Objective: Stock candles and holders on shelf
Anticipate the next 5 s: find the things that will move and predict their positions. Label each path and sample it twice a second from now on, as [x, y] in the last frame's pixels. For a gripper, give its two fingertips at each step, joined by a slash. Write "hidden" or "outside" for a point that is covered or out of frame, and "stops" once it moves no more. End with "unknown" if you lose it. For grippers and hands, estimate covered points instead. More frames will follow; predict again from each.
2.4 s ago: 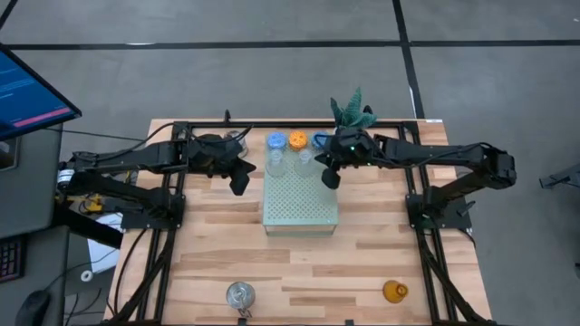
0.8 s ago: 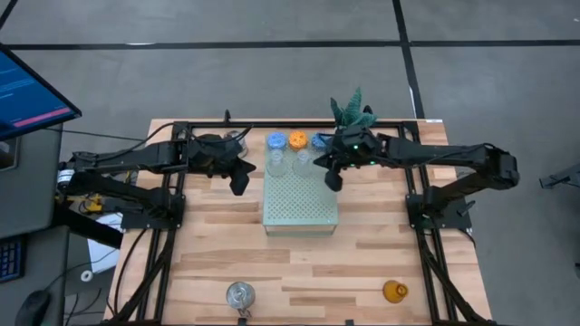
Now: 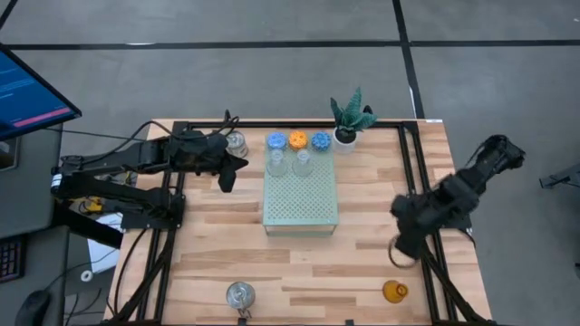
amber glass candle holder: [395, 291] [395, 291] [395, 291] [395, 291] [395, 291] [395, 291] [395, 291] [390, 279] [385, 267] [380, 254] [370, 208]
robot's right gripper: [407, 234]/[407, 234] [408, 282]/[414, 264] [404, 294]/[407, 267] [399, 308]/[399, 281] [401, 307]/[400, 281] [402, 303]/[402, 282] [400, 300]/[401, 281] [402, 297]/[402, 286] [387, 286]/[388, 276] [384, 260]/[386, 250] [376, 213]/[379, 204]

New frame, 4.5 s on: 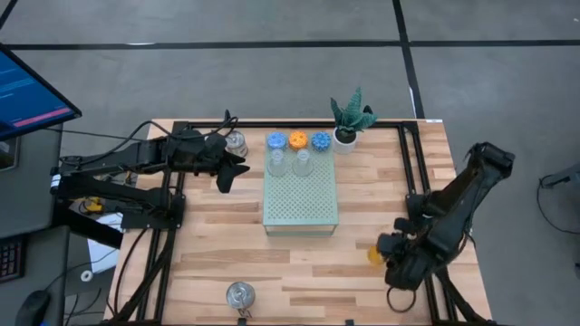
amber glass candle holder: [380, 254] [370, 208] [343, 163] [326, 160] [327, 165] [325, 166] [325, 166] [326, 166] [326, 166] [325, 165] [321, 164]
robot's right gripper: [384, 260]/[386, 250] [376, 213]/[379, 204] [352, 169]/[355, 160] [331, 163]/[332, 154] [331, 167]/[332, 158] [328, 168]/[329, 159] [325, 167]/[326, 156] [318, 158]/[320, 145] [348, 158]/[350, 151] [341, 164]/[341, 163] [330, 170]/[330, 170]

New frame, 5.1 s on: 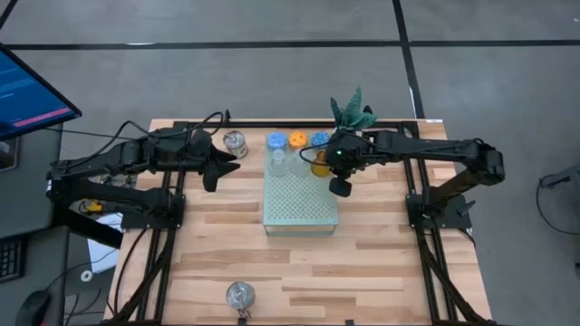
robot's left gripper: [237, 157]/[240, 165] [224, 154]/[230, 161] [205, 145]/[221, 155] [198, 148]/[218, 156] [199, 147]/[217, 157] [201, 149]/[217, 160] [198, 140]/[214, 153] [197, 142]/[214, 153] [196, 150]/[213, 161] stops
robot's right gripper: [330, 170]/[330, 170] [338, 157]/[338, 156] [348, 166]/[351, 155] [345, 176]/[349, 160] stops

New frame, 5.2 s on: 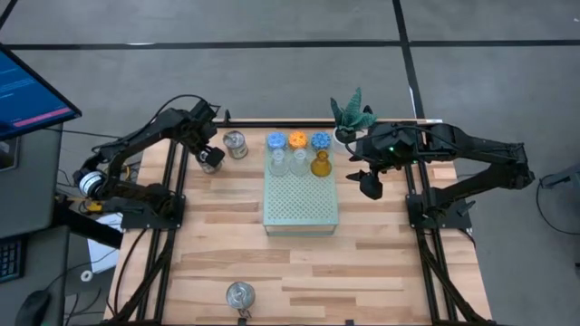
silver metal candle holder: [209, 160] [209, 160] [209, 160] [209, 161] [209, 161] [204, 159] [213, 163] [241, 174] [268, 182] [292, 188] [313, 192]
robot's left gripper: [201, 148]/[216, 159] [198, 146]/[213, 158] [200, 146]/[214, 158] [201, 150]/[215, 161] [204, 152]/[216, 164] [202, 152]/[214, 164] [206, 155]/[218, 165] [234, 161]/[240, 175] [266, 170]/[273, 188] [288, 174]/[298, 193] [308, 178]/[319, 196]

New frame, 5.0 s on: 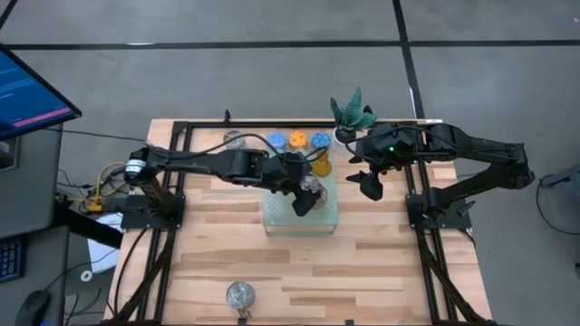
silver metal candle holder: [313, 192] [318, 195] [319, 195] [318, 195] [317, 195] [318, 195] [320, 195] [325, 195] [328, 195] stops
robot's left gripper: [308, 178]/[319, 196] [315, 180]/[326, 199] [318, 178]/[328, 199] [321, 176]/[330, 198] [308, 168]/[316, 189] [295, 186]/[295, 187] [304, 191]/[304, 192] [310, 190]/[310, 190] [310, 191]/[310, 191] [259, 156]/[260, 163] [247, 143]/[255, 162]

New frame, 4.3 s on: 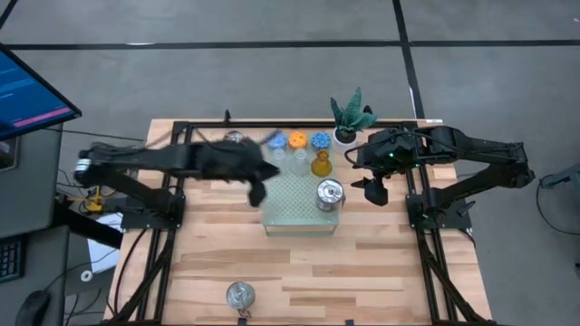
robot's left gripper: [280, 170]/[281, 173] [252, 149]/[255, 166] [235, 121]/[248, 139] [230, 105]/[243, 119] [232, 112]/[243, 127] [227, 118]/[239, 132] [230, 122]/[244, 135] [227, 113]/[242, 126] [228, 118]/[245, 129] [223, 121]/[241, 130] [223, 123]/[241, 129]

